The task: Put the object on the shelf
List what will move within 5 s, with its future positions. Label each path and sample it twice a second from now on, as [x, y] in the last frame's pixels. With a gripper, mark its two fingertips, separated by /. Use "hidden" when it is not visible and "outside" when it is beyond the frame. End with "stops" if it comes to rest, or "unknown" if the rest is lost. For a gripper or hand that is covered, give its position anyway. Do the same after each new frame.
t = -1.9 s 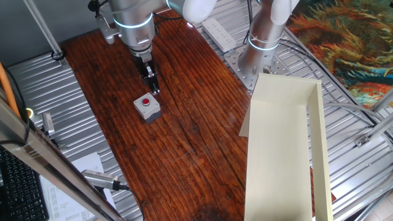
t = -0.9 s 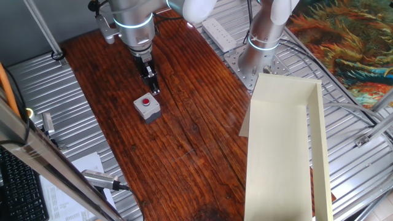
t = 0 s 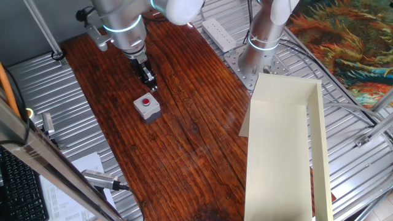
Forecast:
gripper: [153, 90]/[144, 80] [150, 86]/[148, 85] [147, 88]/[147, 88] [147, 89]/[147, 89] [147, 89]/[147, 89] [147, 89]/[147, 89] [147, 89]/[147, 89] [147, 89]/[147, 89] [146, 93]/[143, 90] [146, 98]/[141, 93] [148, 107]/[136, 94]

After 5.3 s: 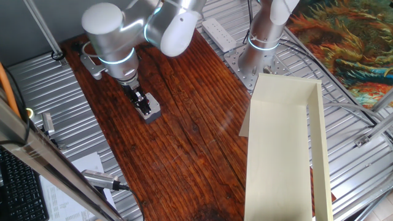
grey box with red button: [147, 107] [147, 107] [147, 107] [147, 107] [147, 107] [148, 107] [152, 104] [156, 100] [160, 97] stops
gripper: [146, 111]/[132, 95] [146, 115]/[133, 97] [148, 115]/[134, 98] [151, 115]/[137, 98] [150, 115]/[139, 101] [149, 114]/[139, 101] [150, 110]/[139, 97] [157, 106]/[145, 93] [162, 102]/[150, 89] stops

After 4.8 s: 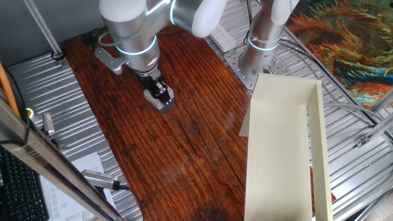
grey box with red button: [159, 98] [168, 95] [173, 97] [175, 98] [177, 99] [184, 107] [191, 116] [191, 116] [199, 123] [214, 137] [220, 140]
gripper: [163, 102]/[149, 90] [172, 98]/[157, 86] [178, 101]/[163, 87] [179, 100]/[162, 88] [182, 100]/[164, 89] [194, 110]/[175, 98] [198, 119]/[180, 105] [200, 118]/[179, 106] [209, 122]/[185, 113] [229, 139]/[203, 129] [235, 143]/[208, 132]

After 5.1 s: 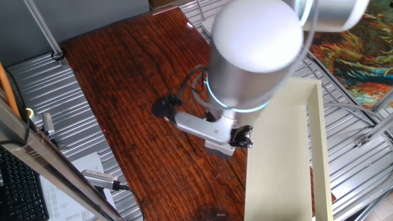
grey box with red button: [221, 141] [222, 138] [225, 143] [230, 148] [243, 158] [255, 154] [265, 158] [268, 159] stops
gripper: [235, 143]/[208, 132] [236, 139]/[208, 135] [239, 138]/[211, 142] [240, 137]/[214, 147] [255, 150]/[227, 159] [267, 151]/[238, 155] [281, 157]/[250, 157] [281, 157]/[251, 153] [287, 163]/[257, 157] [286, 162]/[256, 155] [284, 161]/[255, 155]

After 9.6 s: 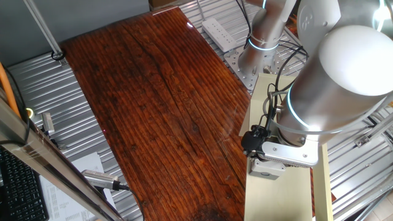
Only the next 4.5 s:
gripper: [282, 162]/[254, 156] [282, 162]/[254, 156] [283, 162]/[253, 156] [283, 162]/[253, 156] [288, 161]/[250, 154] [290, 157]/[250, 150] [279, 148]/[239, 143] [253, 134]/[222, 130] [234, 125]/[204, 121] [223, 120]/[197, 114]

